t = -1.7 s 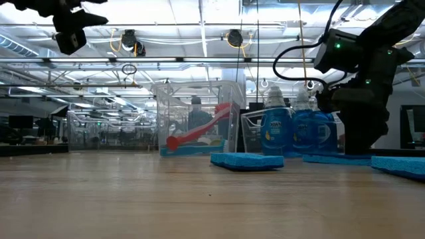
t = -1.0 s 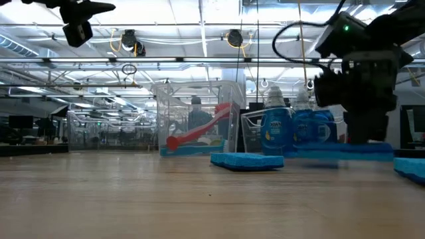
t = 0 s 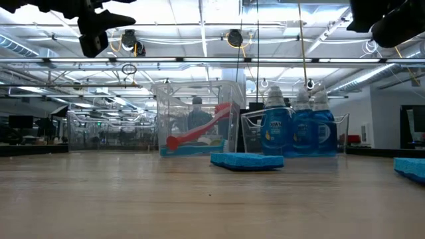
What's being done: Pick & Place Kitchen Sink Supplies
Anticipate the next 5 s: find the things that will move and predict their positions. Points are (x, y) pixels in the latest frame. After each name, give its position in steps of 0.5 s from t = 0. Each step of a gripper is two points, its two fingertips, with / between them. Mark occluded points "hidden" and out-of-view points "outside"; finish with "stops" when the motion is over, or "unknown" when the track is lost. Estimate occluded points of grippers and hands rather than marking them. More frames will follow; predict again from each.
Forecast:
blue sponge: hidden hidden hidden (249, 2) (230, 3) (211, 2) (197, 2) (195, 4) (195, 5) (179, 17) (139, 37)
robot's left gripper: (137, 20)/(134, 0) (140, 9)/outside (143, 4)/outside (146, 5)/outside outside (161, 2)/outside (169, 10)/outside (181, 14)/outside (188, 8)/outside (184, 7)/(184, 7) (139, 36)/(139, 36)
robot's right gripper: outside outside outside (256, 21)/(256, 21) (243, 6)/(243, 6) (224, 13)/(224, 13) (209, 7)/(209, 7) (207, 6)/(207, 6) (206, 6)/(206, 6) (205, 10)/(206, 13) (223, 21)/(226, 28)

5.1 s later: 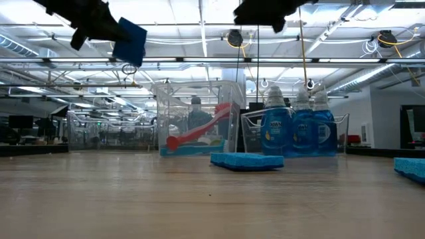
blue sponge: (129, 42) (127, 48) (128, 54) (125, 70) (122, 85) (118, 101) (104, 115) (103, 123) (103, 128) (99, 133) (95, 145)
robot's left gripper: (132, 39)/(133, 39) (130, 45)/(130, 45) (130, 52)/(131, 51) (129, 62)/(130, 62) (135, 70)/(135, 70) (123, 97)/(123, 98) (107, 112)/(108, 112) (105, 120)/(105, 120) (104, 125)/(105, 125) (101, 126)/(104, 127) (96, 120)/(107, 121)
robot's right gripper: (234, 15)/(236, 21) outside outside/(323, 3) (339, 5)/(333, 14) (350, 2)/(343, 12) (351, 7)/(345, 17) stops

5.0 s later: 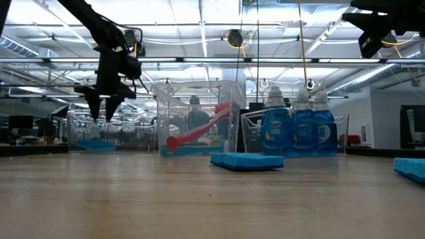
blue sponge: (246, 161) (246, 161) (246, 161) (246, 161) (246, 161) (246, 161) (246, 161) (235, 159) (209, 155) (161, 152) (141, 151)
robot's left gripper: (96, 120)/(107, 121) (113, 87)/(125, 83) (148, 52)/(160, 38) (183, 46)/(201, 26) (212, 108)/(237, 89) (207, 152)/(236, 136) (202, 178)/(232, 164) (190, 182)/(199, 179) (190, 171)/(191, 171) (131, 147)/(131, 147) (127, 147)/(127, 147)

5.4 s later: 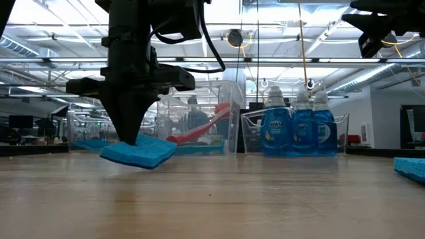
blue sponge: (139, 151) (139, 151) (139, 151) (126, 131) (107, 89) (102, 57) (120, 66) (126, 83) (124, 99) (121, 115) (116, 127)
robot's left gripper: (125, 146)/(125, 146) (125, 146)/(125, 146) (126, 146)/(126, 146) (106, 140)/(106, 140) (92, 80)/(92, 80) (95, 52)/(95, 52) (112, 62)/(113, 62) (122, 83)/(122, 83) (117, 107)/(117, 107) (114, 111)/(114, 111) (111, 123)/(111, 123)

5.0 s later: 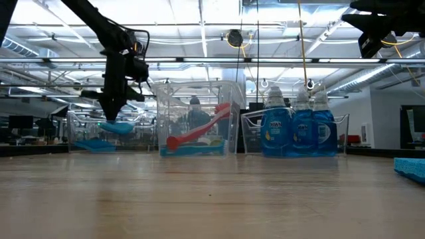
blue sponge: (116, 127) (119, 129) (117, 135) (114, 141) (114, 144) stops
robot's left gripper: (111, 123)/(111, 123) (113, 124)/(113, 124) (113, 132)/(113, 132) (111, 131)/(114, 132) (97, 129)/(109, 131) (99, 119)/(115, 120) (111, 95)/(126, 93) (145, 64)/(156, 56) (149, 25)/(157, 12) (140, 23)/(147, 10) (119, 44)/(122, 28)
robot's right gripper: (350, 9)/(344, 18) (350, 9)/(344, 18) (350, 9)/(344, 18) (350, 9)/(344, 18) (350, 9)/(344, 18) (350, 9)/(344, 18) (350, 8)/(344, 17) (350, 8)/(344, 17) outside/(344, 10) outside outside/(338, 1)

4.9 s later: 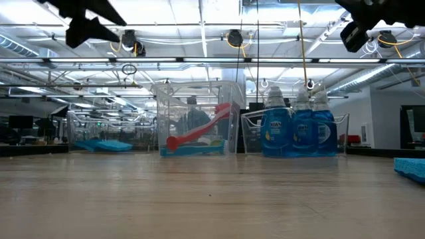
blue sponge: (422, 169) (422, 169) (422, 169) (422, 169) (422, 169) (422, 169) (422, 169) (423, 170) (419, 169) (383, 152) (339, 131)
robot's left gripper: (124, 40)/(127, 25) (113, 47)/(114, 31) (109, 44)/(109, 29) (108, 44)/(108, 27) (107, 43)/(106, 25) (107, 43)/(106, 25) (107, 44)/(106, 24) (107, 44)/(106, 24) (107, 44)/(106, 24) (107, 43)/(106, 24) (112, 34)/(111, 12)
robot's right gripper: outside outside outside outside outside/(386, 51) outside/(379, 96) outside/(378, 139) outside/(381, 168) outside/(393, 181) (372, 173)/(372, 173) (291, 82)/(291, 82)

